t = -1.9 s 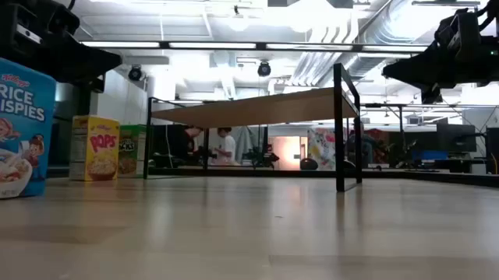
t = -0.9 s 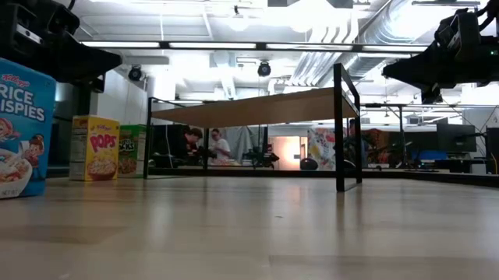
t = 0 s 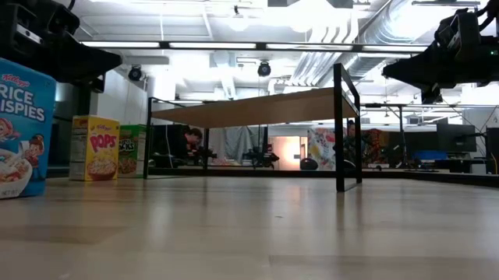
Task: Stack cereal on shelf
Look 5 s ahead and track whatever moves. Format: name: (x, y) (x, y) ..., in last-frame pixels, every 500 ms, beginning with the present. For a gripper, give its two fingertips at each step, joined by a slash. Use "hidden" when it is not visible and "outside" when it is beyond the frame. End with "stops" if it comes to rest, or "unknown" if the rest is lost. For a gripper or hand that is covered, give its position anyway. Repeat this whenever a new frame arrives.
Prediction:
robot's right gripper: (381, 71)/(381, 71) (381, 72)/(381, 72) (381, 71)/(381, 72) (381, 72)/(381, 72) (381, 72)/(381, 72) (381, 72)/(381, 72) (381, 72)/(381, 72) (386, 39)/(386, 39) (388, 2)/(388, 2) outside outside

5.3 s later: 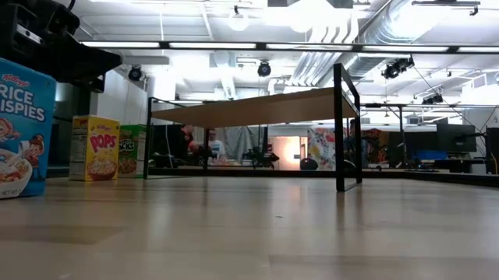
yellow Pops cereal box: hidden hidden hidden hidden (448, 35) (399, 41) (338, 48) (304, 54) (322, 58) (341, 65) (337, 72)
robot's right gripper: outside outside outside outside (471, 23)/outside outside (293, 6)/(301, 15) (301, 40)/(306, 46) (320, 34)/(323, 40) (342, 45)/(345, 51) (334, 55)/(338, 59)

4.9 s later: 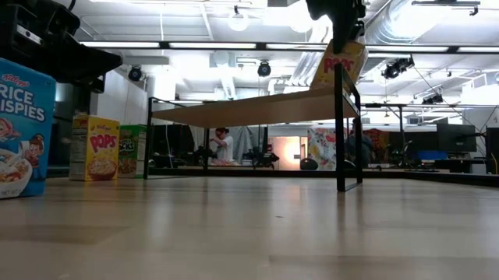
yellow Pops cereal box: (338, 72) (336, 73) (330, 74) (324, 75) (320, 75) stops
robot's left gripper: (122, 62)/(122, 62) (122, 62)/(122, 62) (122, 62)/(122, 62) (122, 62)/(122, 62) (122, 62)/(122, 62) (122, 62)/(122, 62) outside outside (86, 59)/(104, 52) (88, 84)/(107, 84) (86, 95)/(106, 96)
robot's right gripper: (335, 53)/(339, 58) (330, 57)/(336, 63) (319, 55)/(326, 61) (309, 32)/(317, 41) outside outside outside outside outside outside outside

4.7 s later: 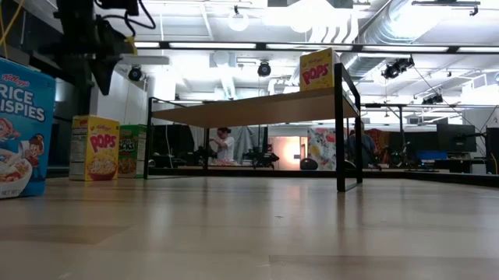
yellow Pops cereal box: (94, 148) (94, 148) (94, 148) (94, 148) (94, 148) (94, 148) (86, 117) (147, 0) hidden hidden (296, 53)
robot's left gripper: (86, 93)/(106, 95) (87, 94)/(106, 96) (86, 95)/(109, 97) (86, 114)/(110, 118) (81, 140)/(107, 142) (85, 144)/(104, 145) (74, 109)/(86, 106) outside outside (271, 45)/(274, 36) (282, 57)/(285, 50)

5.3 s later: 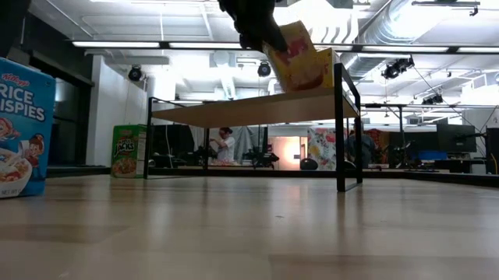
yellow Pops cereal box: (293, 60) (299, 65) (298, 65) (298, 65) (298, 65) (298, 66) (299, 66) (300, 66) (301, 67) stops
robot's left gripper: (281, 59)/(285, 52) (285, 54)/(292, 44) (269, 36)/(276, 26) (253, 7)/outside (292, 50)/(292, 50) (289, 72)/(289, 72) (294, 69)/(294, 69) (295, 65)/(295, 65) (315, 73)/(316, 73) (263, 62)/(263, 62) (281, 71)/(281, 71)

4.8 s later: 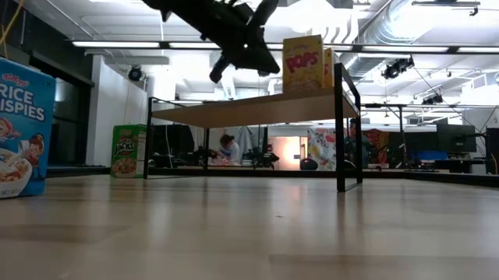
robot's left gripper: (279, 71)/(279, 71) (281, 67)/(281, 67) (221, 4)/(221, 4) outside outside outside outside outside (162, 14)/(167, 6) (121, 99)/(125, 95) (137, 107)/(124, 107)
robot's right gripper: outside outside outside (295, 35)/(295, 35) (293, 55)/(293, 55) (293, 61)/(293, 61) (281, 20)/(281, 20) outside outside outside outside

